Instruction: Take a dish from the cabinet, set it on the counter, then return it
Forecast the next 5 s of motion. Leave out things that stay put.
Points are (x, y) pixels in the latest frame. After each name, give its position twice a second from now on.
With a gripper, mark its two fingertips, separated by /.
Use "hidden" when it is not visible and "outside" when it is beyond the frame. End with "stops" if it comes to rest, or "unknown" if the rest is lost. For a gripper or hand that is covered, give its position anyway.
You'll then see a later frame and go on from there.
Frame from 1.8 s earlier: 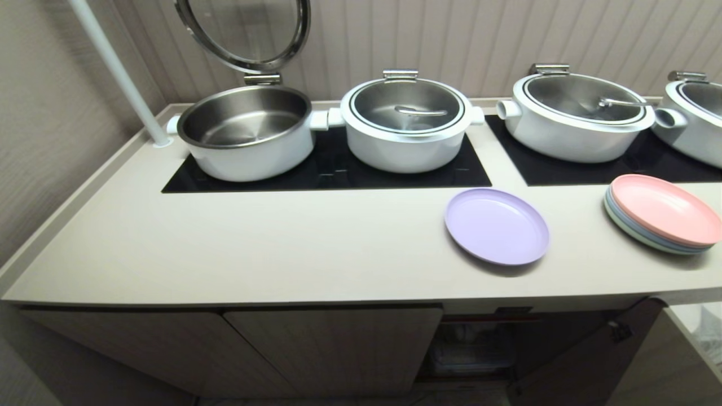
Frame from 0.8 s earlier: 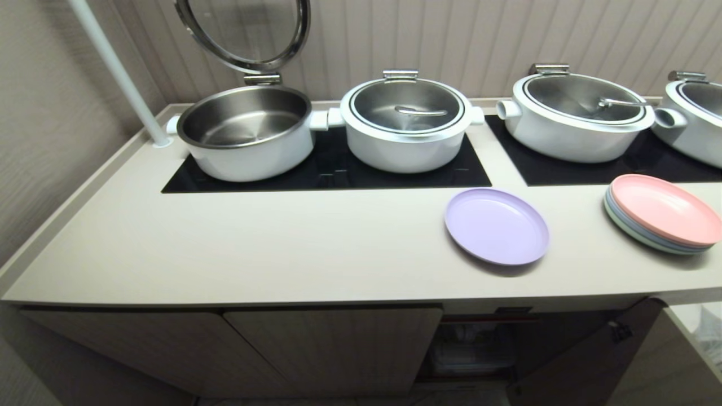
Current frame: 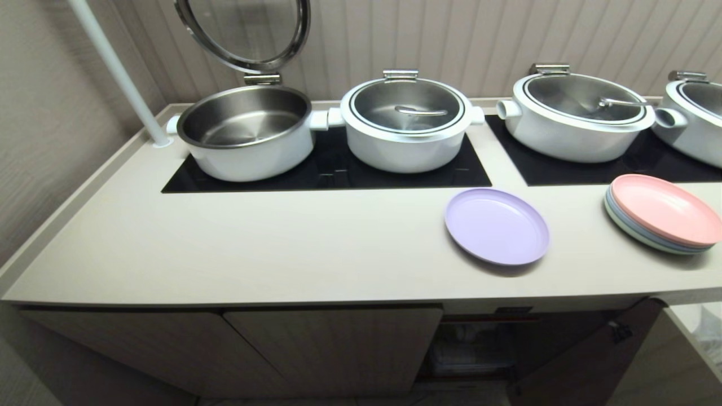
robot's right gripper: outside (713, 176)/(716, 176) (633, 163)/(636, 163) (599, 189)/(602, 189) (580, 210)/(582, 210) (560, 214)/(562, 214) (555, 218)/(557, 218) (538, 219)/(567, 223) (529, 221)/(574, 226) (520, 226)/(569, 232) (513, 222)/(563, 229)

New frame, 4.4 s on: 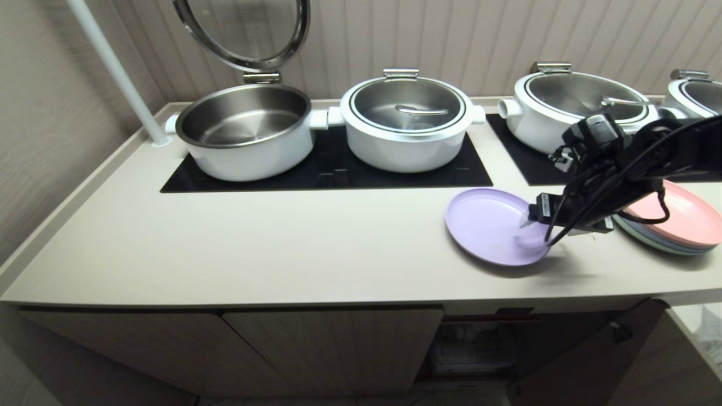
purple plate: (498, 227) (498, 227) (498, 227) (498, 227) (498, 227) (490, 222) (490, 223) (496, 229) (504, 235) (518, 241) (529, 252)
robot's right gripper: (522, 226)/(571, 232) (514, 223)/(563, 230) (510, 223)/(560, 229) (509, 224)/(559, 231) (518, 225)/(548, 230) (531, 227)/(535, 227) (533, 228)/(536, 228) (540, 231)/(543, 232) (559, 241)/(562, 242) (577, 251)/(580, 253) (593, 266)/(596, 268)

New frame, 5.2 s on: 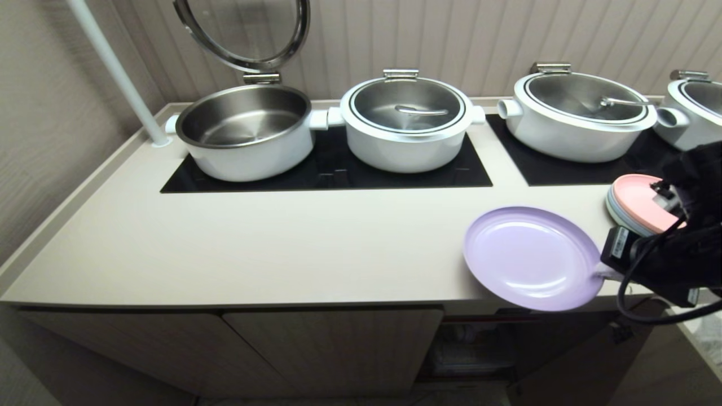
purple plate: (534, 258) (542, 297) (554, 330) (566, 361) (583, 391) (587, 401) (586, 404) stops
robot's right gripper: (598, 272)/(601, 274) (612, 311)/(616, 313) (634, 348)/(638, 350) (652, 384)/(656, 385) outside outside outside outside outside stops

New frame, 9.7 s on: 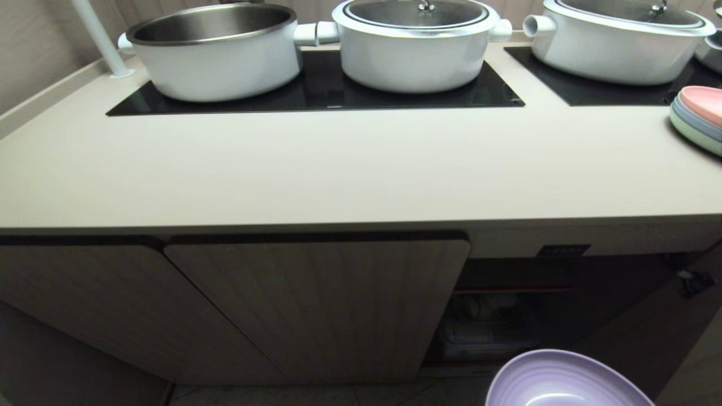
purple plate: (576, 405) (576, 405) (576, 405) (576, 405) (576, 405) (576, 405) (577, 405) (578, 405) (579, 404) (584, 402) (588, 391)

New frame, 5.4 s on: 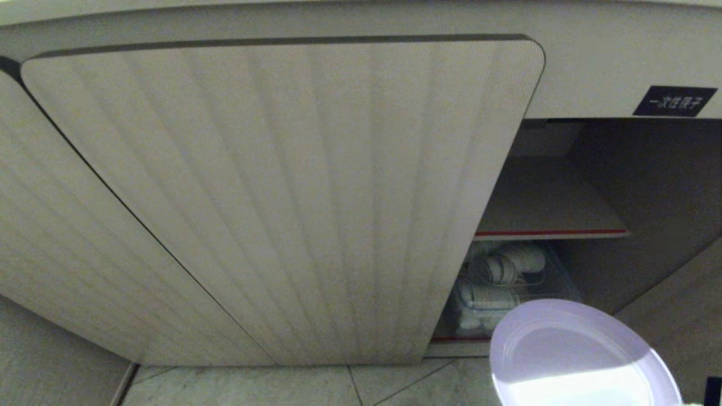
purple plate: (588, 376) (582, 352) (572, 321) (569, 297) (569, 279) (566, 263) (561, 248) (554, 233) (548, 220) (544, 209) (544, 203)
robot's right gripper: outside (665, 384)/(669, 387) (648, 345)/(652, 349) (640, 330)/(644, 334) (633, 314)/(637, 317) (626, 296)/(630, 299) (615, 276)/(618, 279) (603, 267)/(606, 270) (590, 250)/(593, 253) (583, 238)/(585, 240) (580, 237)/(582, 240)

